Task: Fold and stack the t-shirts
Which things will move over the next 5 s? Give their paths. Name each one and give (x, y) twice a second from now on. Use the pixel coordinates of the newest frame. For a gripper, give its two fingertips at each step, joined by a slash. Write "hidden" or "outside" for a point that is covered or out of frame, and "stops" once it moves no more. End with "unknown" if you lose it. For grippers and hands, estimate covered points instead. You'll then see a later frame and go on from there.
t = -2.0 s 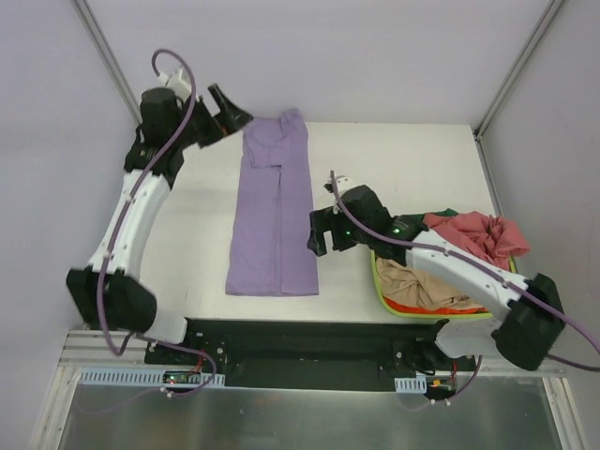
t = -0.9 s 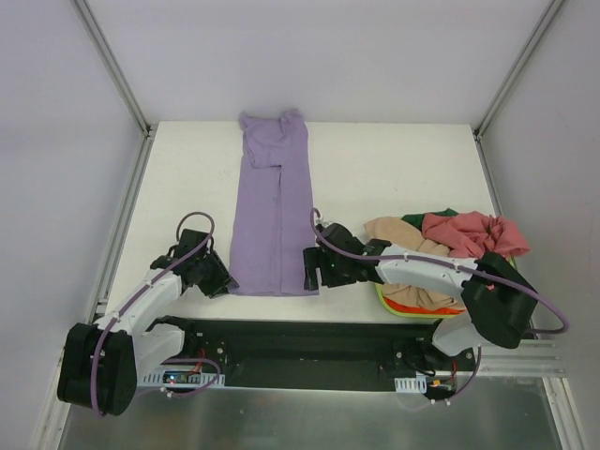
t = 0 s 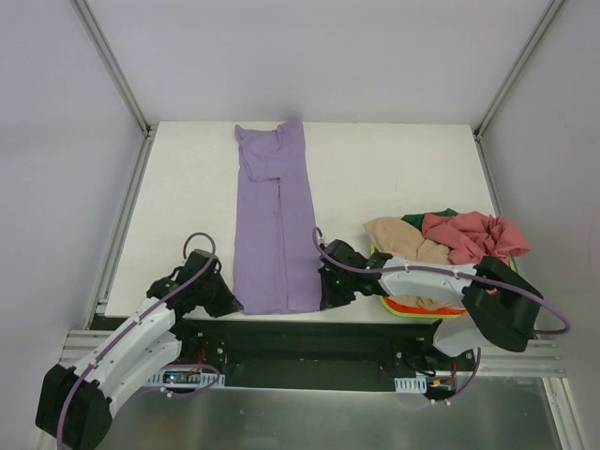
purple t-shirt: (277, 222) (276, 216) (276, 197) (276, 190) stops
robot's left gripper: (240, 306)/(241, 306) (239, 290)/(240, 290) (239, 223)/(239, 222) (246, 185)/(247, 185) (244, 184)/(245, 183) (233, 188)/(256, 172) (221, 238)/(246, 221) (231, 251)/(244, 242) (237, 243)/(243, 238) stops
robot's right gripper: (321, 308)/(321, 308) (307, 286)/(307, 286) (306, 221)/(306, 221) (308, 186)/(308, 186) (308, 183)/(308, 183) (299, 180)/(322, 180) (305, 225)/(331, 218) (309, 248)/(333, 239) (309, 248)/(330, 240) (309, 243)/(324, 236) (313, 241)/(313, 241)

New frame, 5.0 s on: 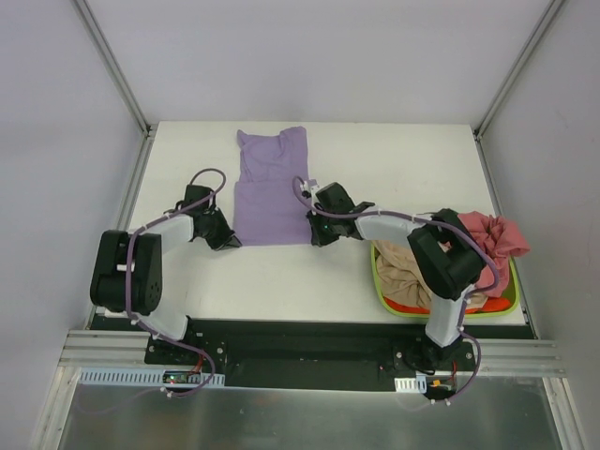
purple t-shirt: (275, 189) (288, 231) (284, 255) (285, 246) (284, 236) (284, 237) (285, 239) (288, 245) stops
robot's left gripper: (239, 243)/(240, 243) (230, 255)/(231, 254) (233, 233)/(234, 233) (245, 208)/(246, 207) (246, 202)/(265, 190) (249, 205)/(273, 192) (256, 248)/(279, 233) (246, 239)/(270, 225) (247, 220)/(272, 206) (251, 222)/(274, 207) (251, 212)/(274, 198)
robot's right gripper: (313, 243)/(313, 243) (324, 273)/(324, 273) (332, 252)/(332, 252) (337, 227)/(337, 227) (337, 203)/(348, 204) (295, 235)/(313, 231) (296, 254)/(316, 256) (309, 247)/(332, 244) (309, 228)/(337, 226) (311, 224)/(337, 226) (310, 230)/(334, 232)

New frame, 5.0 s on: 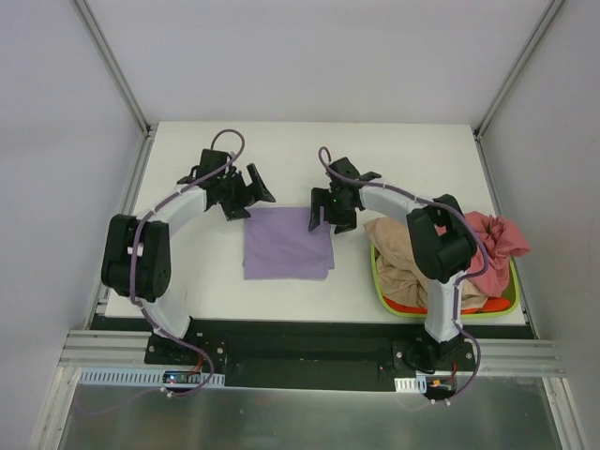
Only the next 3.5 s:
purple t-shirt: (288, 243) (288, 243) (323, 207) (370, 179) (416, 176) (424, 172) (433, 172) (433, 172)
robot's left gripper: (251, 213)/(274, 198) (235, 237)/(260, 223) (220, 239)/(247, 225) (214, 237)/(242, 223) (215, 235)/(243, 221) (216, 232)/(244, 217) stops
robot's right gripper: (310, 229)/(334, 232) (318, 240)/(320, 240) (346, 199)/(346, 199) (400, 176)/(400, 176) (446, 175)/(446, 175) (453, 169)/(454, 169) (453, 171)/(473, 170) (456, 142)/(490, 143)

